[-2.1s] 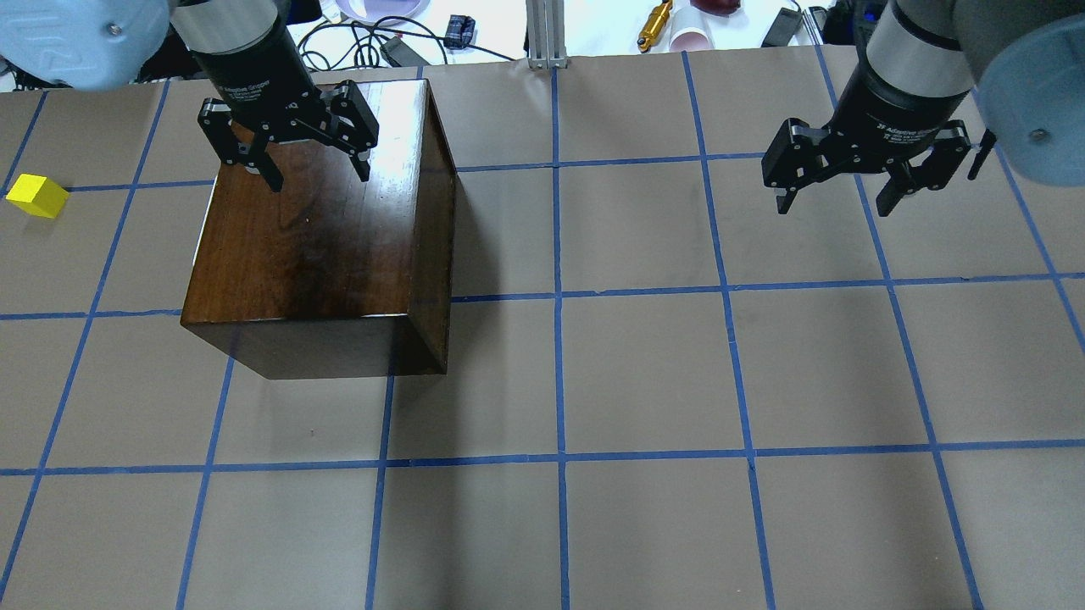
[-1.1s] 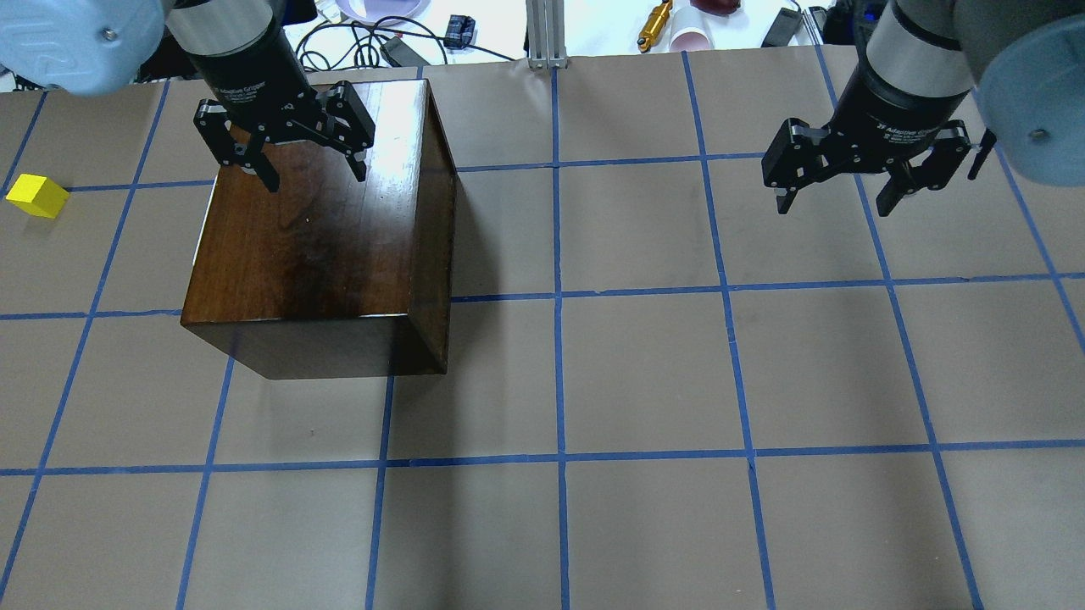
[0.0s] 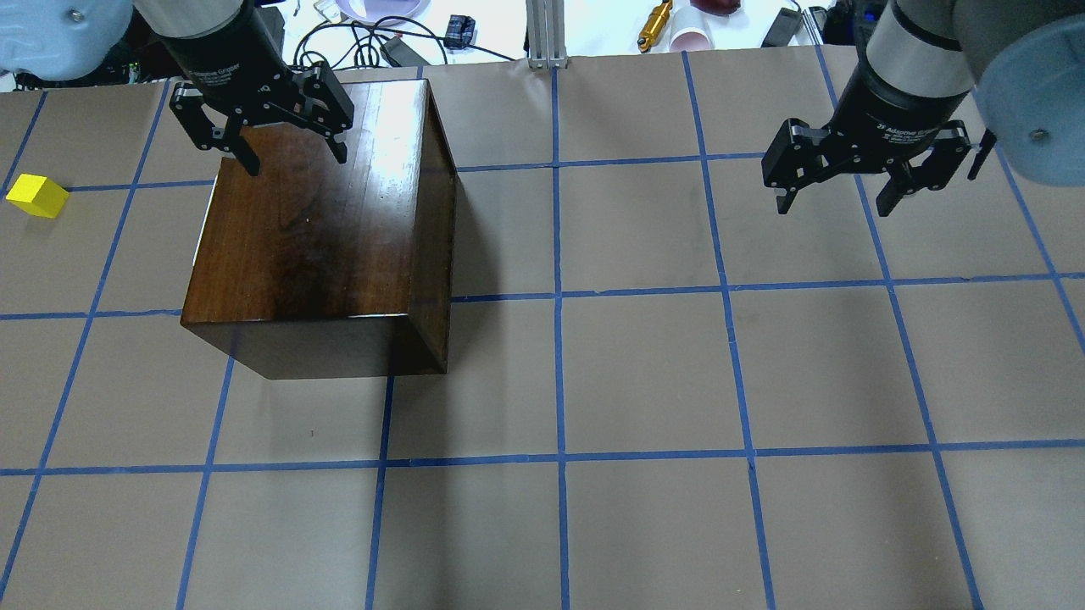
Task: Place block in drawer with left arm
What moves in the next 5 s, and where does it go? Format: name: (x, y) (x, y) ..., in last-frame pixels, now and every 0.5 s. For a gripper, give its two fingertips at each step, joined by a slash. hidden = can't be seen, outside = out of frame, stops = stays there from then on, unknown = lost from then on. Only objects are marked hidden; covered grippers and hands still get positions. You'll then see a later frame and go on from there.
wooden drawer with metal handle: (312, 222) (312, 222) (312, 222) (312, 222) (312, 222) (312, 222) (312, 222) (309, 222) (305, 222) (285, 222) (266, 224)
robot's left gripper: (260, 171)/(341, 160) (166, 143)/(245, 127) (85, 155)/(152, 141) (98, 173)/(153, 166) (143, 197)/(188, 191) (167, 216)/(210, 209) (181, 222)/(222, 213) (188, 232)/(228, 223) (180, 232)/(219, 226) (161, 228)/(198, 223) (141, 224)/(178, 221)

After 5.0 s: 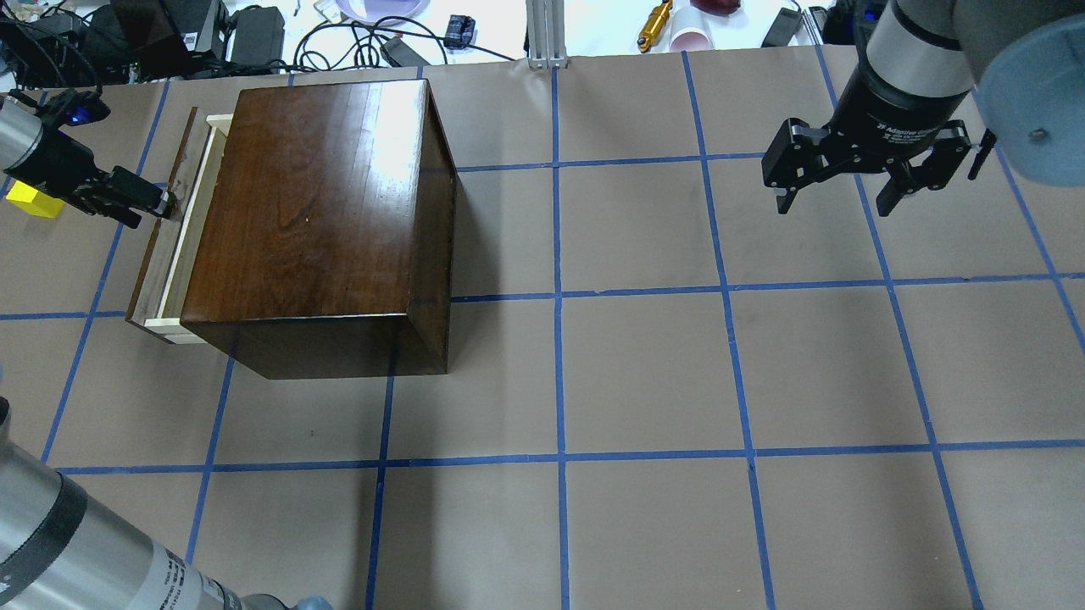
wooden drawer with metal handle: (266, 224) (255, 225) (244, 225) (231, 225) (219, 225) stops
robot's left gripper: (141, 224)/(178, 221) (130, 218)/(167, 217) (119, 219)/(156, 218) (106, 213)/(142, 215) (95, 210)/(132, 214) (67, 194)/(108, 199) outside/(46, 167) outside/(22, 173) outside/(36, 177) (2, 177)/(51, 186) (16, 184)/(58, 193)

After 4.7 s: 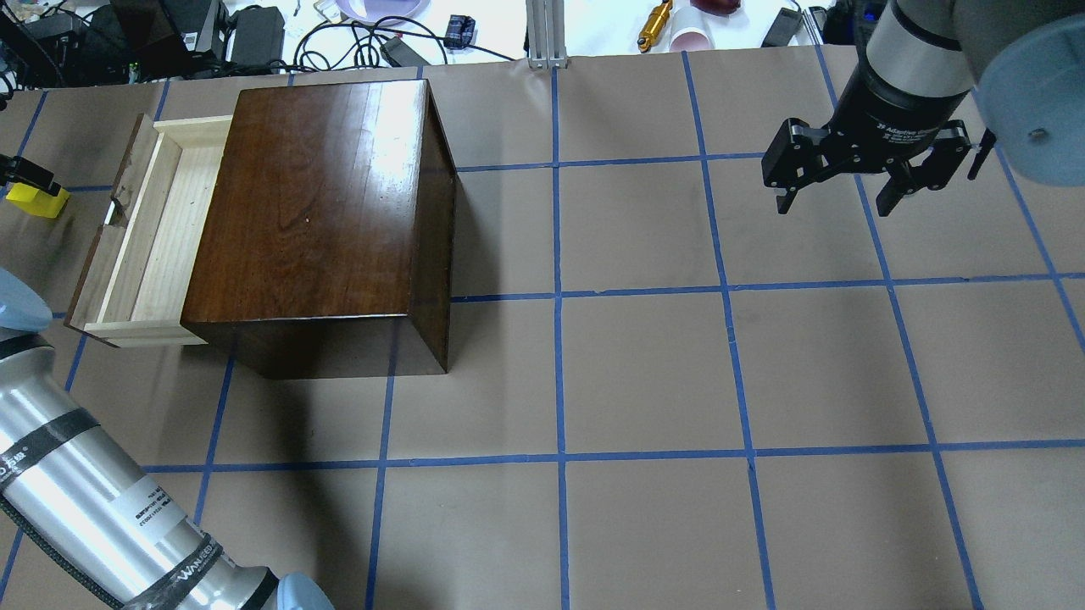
yellow cube: (37, 197) (37, 197) (25, 173) (11, 146) (49, 118) (117, 141) (155, 173) (175, 197) (190, 213) stops
robot's left gripper: (9, 181)/(56, 191) (25, 187)/(54, 194) (15, 181)/(43, 186) outside/(9, 150) (23, 105)/(60, 98) (108, 140)/(146, 129) (147, 179)/(181, 170) (162, 198)/(195, 191) (140, 191)/(198, 179) (127, 138)/(194, 132) (168, 117)/(248, 110)

